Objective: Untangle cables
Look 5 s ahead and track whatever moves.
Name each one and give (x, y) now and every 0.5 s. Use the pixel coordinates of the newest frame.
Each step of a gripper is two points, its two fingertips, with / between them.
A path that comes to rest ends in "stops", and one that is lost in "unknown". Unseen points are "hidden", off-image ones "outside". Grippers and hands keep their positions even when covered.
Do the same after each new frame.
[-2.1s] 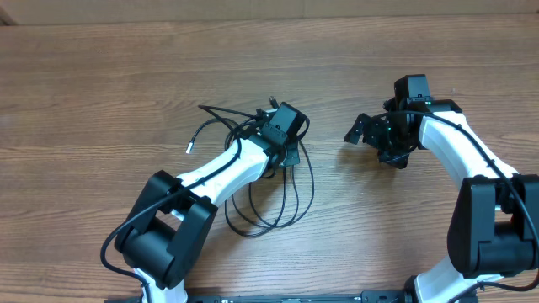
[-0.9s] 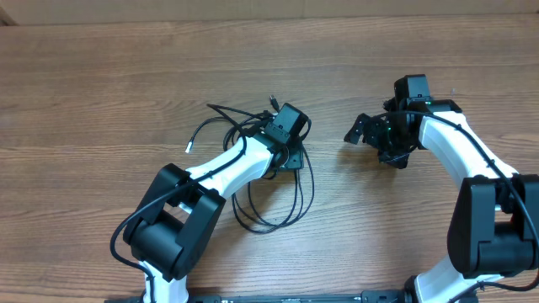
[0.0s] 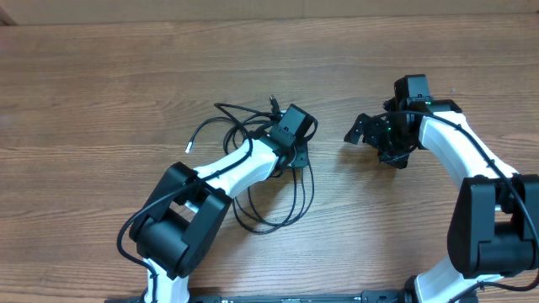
black cable with silver plugs: (248, 169) (248, 169) (248, 169) (248, 169) (242, 172) (234, 175) (234, 175) (255, 115) (253, 118) (268, 126) (265, 128)
black cable with black plugs: (257, 140) (257, 140) (257, 140) (257, 140) (257, 140) (257, 141) (257, 141) (265, 126) (253, 143) (268, 150) (265, 147)
robot's left gripper: (284, 154)/(299, 153) (283, 154)/(299, 153) (283, 154)/(299, 153) (282, 153)/(297, 152) (278, 164)/(281, 164) (257, 171)/(267, 170) (262, 169)/(262, 169) (270, 95)/(270, 95) (248, 67)/(248, 67) (267, 82)/(267, 82) (262, 83)/(263, 83)
robot's right gripper: (347, 140)/(379, 157) (347, 140)/(379, 157) (347, 140)/(379, 157) (347, 140)/(379, 157) (347, 140)/(379, 157) (347, 140)/(379, 157) (347, 140)/(379, 157) (347, 140)/(379, 157) (347, 140)/(379, 157) (347, 140)/(379, 157) (315, 143)/(328, 148)

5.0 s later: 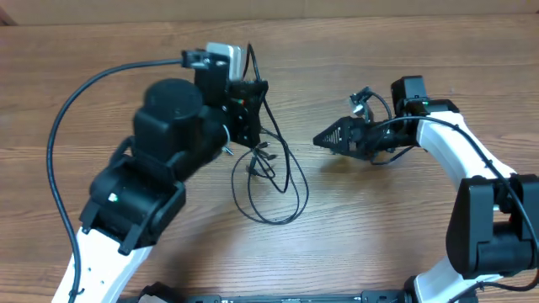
black cable with silver plugs: (265, 128) (272, 114) (261, 110) (222, 124) (215, 122) (178, 126) (185, 160) (210, 187) (227, 201) (231, 203) (234, 205)
thin black cable with white tag: (270, 183) (271, 183) (273, 183) (275, 183) (279, 183) stops
black cable with black plugs: (265, 147) (272, 130) (283, 124) (298, 134) (303, 150) stops
robot's left gripper: (262, 83)/(263, 83) (289, 68)/(289, 68) (243, 57)/(243, 57) (162, 68)/(162, 69) (147, 65)/(147, 65) (86, 75)/(87, 75) (34, 100)/(34, 100) (117, 125)/(118, 125) (205, 167)/(205, 167) (260, 178)/(260, 178) (280, 198)/(283, 200)
robot's right gripper: (315, 143)/(328, 148) (270, 168)/(290, 165) (293, 154)/(326, 160) (327, 151)/(361, 162) (347, 150)/(383, 162) (367, 128)/(399, 148) (351, 119)/(377, 140) (354, 125)/(382, 147) stops

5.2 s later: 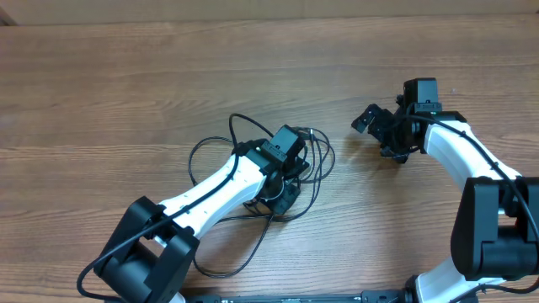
black cable with silver plugs: (236, 206) (236, 206) (236, 206) (236, 206) (234, 206) (245, 176) (201, 170) (136, 171) (81, 178) (91, 160) (97, 151)
thin black cable with white tag: (281, 183) (281, 183) (281, 183) (281, 183) (281, 183) (281, 181) (276, 179) (270, 177) (264, 175) stops
black cable with black plugs: (302, 154) (302, 154) (302, 154) (302, 154) (302, 154) (298, 152) (286, 150) (272, 149) (260, 147) stops
robot's left gripper: (278, 200)/(282, 203) (268, 197)/(288, 213) (275, 201)/(289, 214) (267, 199)/(286, 213) (270, 205)/(276, 210) (281, 173)/(281, 173) (207, 101)/(207, 101) (71, 94)/(72, 94) (50, 140)/(50, 140) (97, 121)/(97, 121) (69, 105)/(105, 92)

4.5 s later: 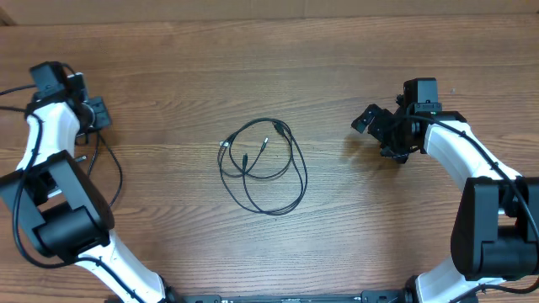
black cable with silver plugs: (91, 160) (97, 151) (91, 151) (87, 150) stops
robot's left gripper: (97, 121)/(97, 121) (69, 105)/(105, 92) (136, 86)/(136, 86) (230, 149)/(231, 149) (279, 195)/(279, 195) (284, 198)/(284, 198) (283, 198)/(283, 198) (284, 197)/(284, 197) (266, 165)/(276, 166) (267, 173)/(279, 175) (268, 163)/(288, 170)
robot's right gripper: (355, 125)/(382, 147) (355, 125)/(382, 147) (355, 125)/(382, 147) (355, 125)/(382, 147) (355, 125)/(382, 147) (355, 123)/(382, 144) (356, 108)/(381, 132) (354, 126)/(377, 154) (361, 153)/(363, 156) (306, 178)/(322, 188) (298, 176)/(321, 191)

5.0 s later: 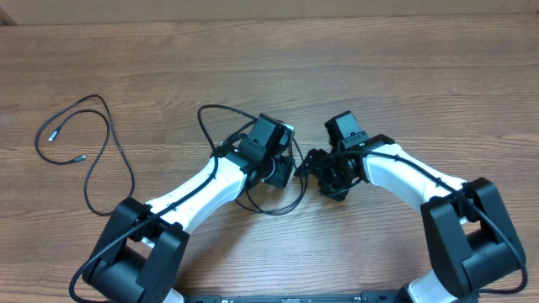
robot's left gripper: (268, 163)/(288, 170) (268, 162)/(288, 170) (267, 161)/(288, 170) (269, 162)/(286, 169) (261, 163)/(280, 174) (261, 164)/(279, 175) (261, 164)/(279, 175) (266, 164)/(277, 172) (264, 165)/(276, 174) (265, 169)/(273, 175) (266, 168)/(266, 168)

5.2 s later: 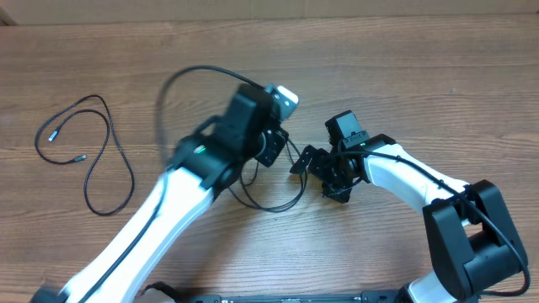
thin black cable with white tag: (264, 173) (256, 173) (248, 171) (241, 167) (247, 161) (263, 160) (267, 160) (264, 161) stops
black cable with black plugs: (256, 143) (244, 149) (237, 150) (234, 143) (243, 139) (287, 145) (299, 151) (290, 158) (283, 161) stops
robot's left gripper: (273, 126)/(273, 126) (195, 127)/(195, 127) (181, 134)/(181, 134) (168, 127)/(169, 128) (128, 127)/(128, 127) (3, 176)/(3, 176) (100, 167)/(104, 167) (232, 138)/(240, 139) (269, 107)/(287, 105) (280, 127)/(298, 125) (288, 118)/(304, 118)
robot's right gripper: (294, 173)/(324, 192) (294, 172)/(324, 192) (292, 150)/(320, 167) (298, 143)/(309, 145) (310, 147)/(310, 147) (372, 149)/(372, 149) (349, 165)/(349, 165) (318, 186)/(318, 186) (306, 182)/(312, 186) stops

